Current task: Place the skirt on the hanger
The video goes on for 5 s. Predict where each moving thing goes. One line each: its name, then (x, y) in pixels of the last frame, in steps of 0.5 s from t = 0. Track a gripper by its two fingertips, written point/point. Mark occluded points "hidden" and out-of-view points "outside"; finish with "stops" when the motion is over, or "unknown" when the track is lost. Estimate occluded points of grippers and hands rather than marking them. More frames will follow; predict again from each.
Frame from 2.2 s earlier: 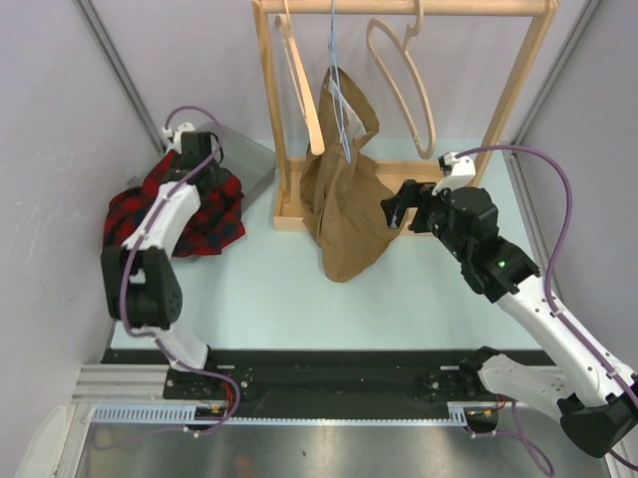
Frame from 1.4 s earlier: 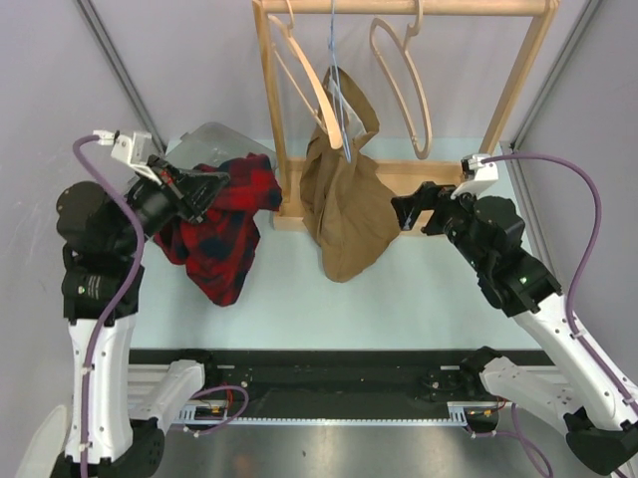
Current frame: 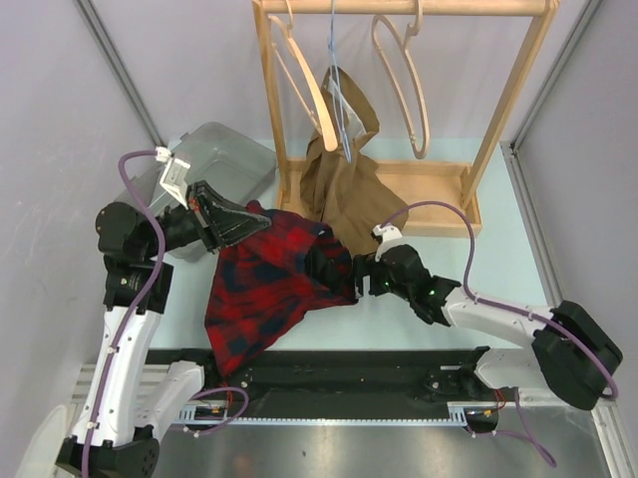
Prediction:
red plaid skirt: (273, 280) (288, 279) (309, 278) (330, 277) (332, 283) (330, 289) (327, 295) (326, 294) (326, 291) (325, 285) (327, 271)
brown garment: (349, 179) (349, 176) (349, 171) stops
robot's left gripper: (270, 218)/(270, 218) (274, 208)/(274, 208) (271, 226)/(271, 226) (254, 260)/(268, 255) (265, 259)/(285, 262) (289, 315)/(302, 333) (297, 334)/(324, 355) (308, 343)/(334, 371) (302, 347)/(322, 366) (277, 312)/(277, 312) (251, 217)/(251, 217)
robot's right gripper: (347, 280)/(371, 273) (383, 242)/(383, 242) (420, 229)/(420, 229) (428, 263)/(428, 263) (419, 270)/(419, 270) (415, 268)/(415, 268) (409, 267)/(409, 267) (407, 267)/(408, 267) (407, 268)/(408, 268) (416, 262)/(416, 262) (426, 182)/(426, 182)

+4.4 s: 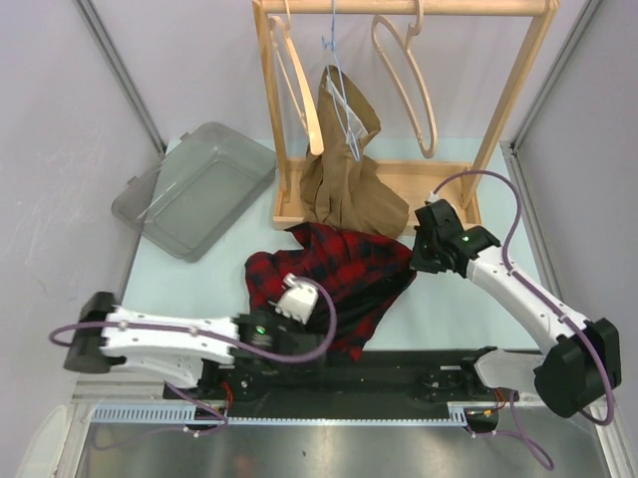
red plaid skirt: (325, 287) (327, 273) (328, 262) (332, 301) (331, 301) (331, 301) (331, 301) (331, 300) (329, 298) (327, 296) (324, 294)
beige hanger with rounded ends: (407, 77) (407, 77) (407, 78) (405, 78) (407, 78) (406, 77) (408, 72) (422, 73) (425, 135) (423, 194) (389, 240)
robot's left gripper: (283, 327)/(283, 327) (254, 235)/(254, 235) (255, 218)/(255, 218) (286, 278)/(286, 278) (303, 260)/(303, 260) (304, 258)/(304, 258) (305, 259)/(305, 259) (304, 257)/(304, 257) (301, 253)/(301, 253) (289, 240)/(289, 240) (276, 227)/(276, 227)
robot's right gripper: (415, 266)/(415, 266) (422, 194)/(422, 194) (421, 211)/(421, 211) (422, 262)/(422, 262) (411, 218)/(441, 223) (426, 107)/(464, 110) (422, 86)/(435, 87) (436, 88)/(436, 88) (438, 121)/(438, 121) (451, 222)/(451, 221) (418, 258)/(418, 258)

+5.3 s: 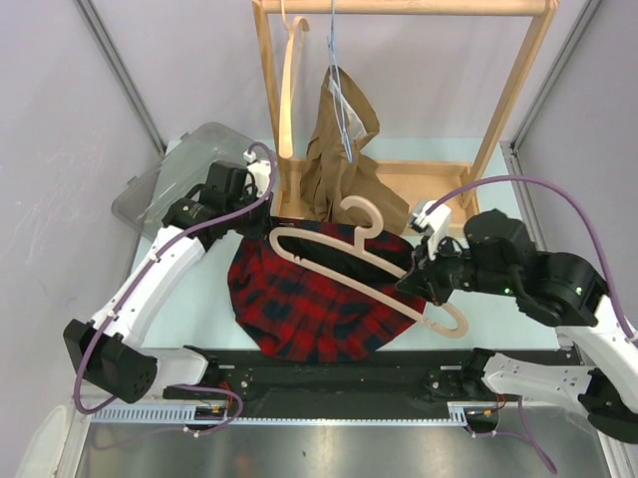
red plaid skirt: (322, 292) (320, 289) (319, 289) (316, 290) (309, 293) (305, 286) (307, 287) (308, 288) (310, 289) stops
beige hanger with rounded ends: (367, 271) (368, 262) (353, 261) (325, 260) (315, 264) (311, 259) (313, 263) (314, 267) (316, 271) (315, 278) (313, 285)
robot's left gripper: (271, 228)/(271, 228) (262, 228)/(262, 228) (260, 229)/(260, 229) (266, 224)/(266, 224) (264, 225)/(283, 231) (222, 206)/(259, 208) (199, 219)/(239, 219) (230, 227)/(262, 249) (261, 234)/(281, 266) (276, 248)/(288, 279) (286, 265)/(291, 288)
robot's right gripper: (398, 281)/(398, 281) (399, 269)/(400, 269) (382, 267)/(383, 267) (346, 268)/(346, 268) (332, 275)/(332, 275) (328, 270)/(328, 270) (328, 270)/(328, 270) (328, 275)/(328, 275) (333, 278)/(333, 278) (337, 290)/(337, 290) (338, 294)/(338, 294)

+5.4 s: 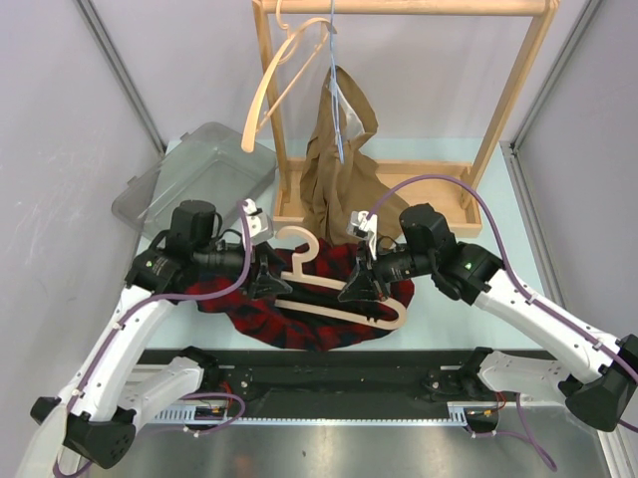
red plaid skirt: (307, 295) (297, 299) (292, 298) (289, 298) (291, 296) (296, 286) (300, 281) (301, 280) (296, 266) (310, 288) (315, 296)
beige hanger with rounded ends: (312, 291) (303, 278) (290, 251) (286, 244) (290, 248) (289, 248) (291, 247) (299, 246) (296, 235) (311, 253) (315, 268)
robot's left gripper: (288, 268)/(292, 288) (290, 278)/(291, 279) (274, 248)/(275, 249) (271, 245)/(272, 246) (273, 249)/(273, 250) (274, 254)/(275, 256) (277, 250)/(278, 252) (284, 254)/(285, 256) (285, 234)/(286, 236) (298, 251)/(298, 253) (304, 266)/(304, 268)
robot's right gripper: (339, 295)/(339, 295) (338, 286)/(344, 272) (363, 242)/(389, 229) (366, 278)/(380, 275) (392, 244)/(392, 244) (390, 208)/(390, 208) (390, 196)/(390, 196) (361, 216)/(361, 216) (353, 209)/(353, 209) (351, 230)/(353, 229) (345, 260)/(361, 241)

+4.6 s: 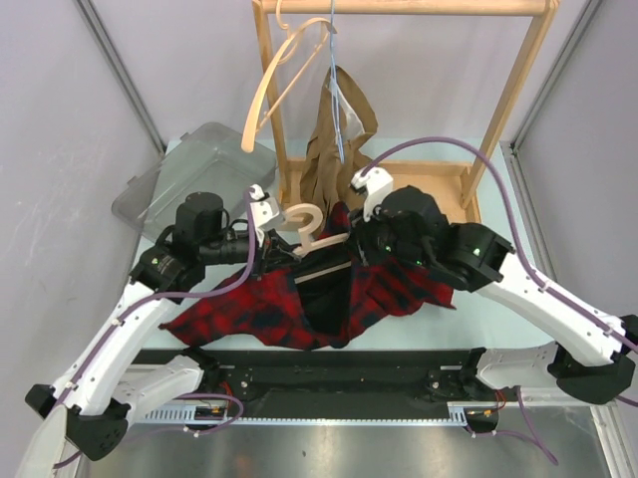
red plaid skirt: (313, 294) (315, 297) (316, 303) (317, 309) (319, 313) (321, 314) (327, 306) (334, 299) (337, 295) stops
beige hanger with rounded ends: (314, 258) (315, 270) (315, 278) (315, 284) (317, 287) (316, 285) (322, 274) (329, 263) (331, 258) (330, 255) (330, 252)
robot's left gripper: (300, 257)/(301, 258) (304, 269)/(304, 270) (304, 277)/(304, 279) (301, 284)/(302, 286) (301, 286)/(301, 288) (300, 278)/(301, 283) (253, 229)/(281, 249) (226, 265)/(248, 265) (243, 258)/(247, 257) (221, 235)/(221, 235) (194, 216)/(227, 209)
robot's right gripper: (346, 243)/(352, 238) (344, 260)/(359, 239) (320, 267)/(326, 251) (322, 279)/(323, 270) (321, 283)/(322, 275) (321, 279)/(321, 279) (328, 268)/(328, 268) (337, 258)/(337, 258) (339, 257)/(339, 257) (340, 258)/(340, 258) (344, 254)/(344, 254)

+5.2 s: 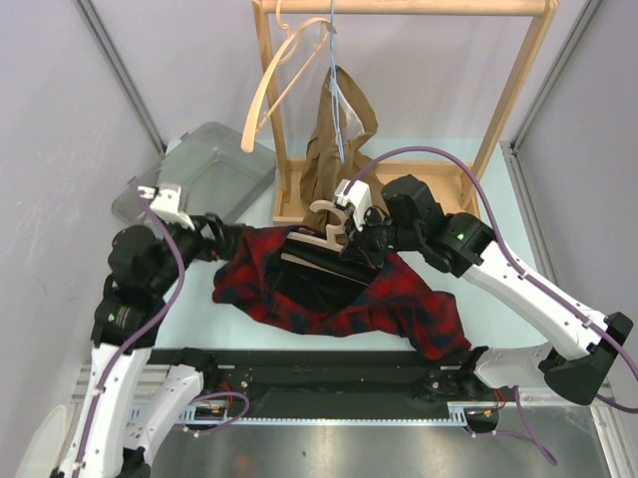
red plaid skirt: (339, 290) (340, 289) (335, 286) (329, 282) (335, 282) (335, 284) (341, 280) (357, 278) (377, 267) (396, 262) (420, 234)
beige hanger with rounded ends: (330, 251) (329, 250) (325, 253) (320, 256) (322, 252) (322, 243) (334, 237) (356, 233) (390, 221) (410, 221) (446, 204)
light wooden hanger: (285, 73) (285, 73) (285, 73) (285, 73) (285, 73) (285, 73) (285, 73) (285, 73) (283, 74) (292, 77) (301, 77)
robot's left gripper: (212, 217)/(245, 223) (256, 248)/(278, 266) (249, 238)/(249, 238) (233, 210)/(233, 210) (231, 208)/(231, 208) (247, 226)/(247, 226) (234, 230)/(252, 239) (217, 209)/(254, 223) (209, 204)/(248, 215) (217, 202)/(254, 211) (225, 201)/(262, 209)
robot's right gripper: (343, 252)/(343, 252) (340, 251)/(340, 251) (338, 254)/(338, 254) (333, 261)/(333, 261) (338, 257)/(338, 257) (338, 248)/(338, 248) (350, 240)/(350, 240) (368, 237)/(368, 237) (405, 222)/(405, 222) (427, 228)/(427, 228) (457, 206)/(457, 206)

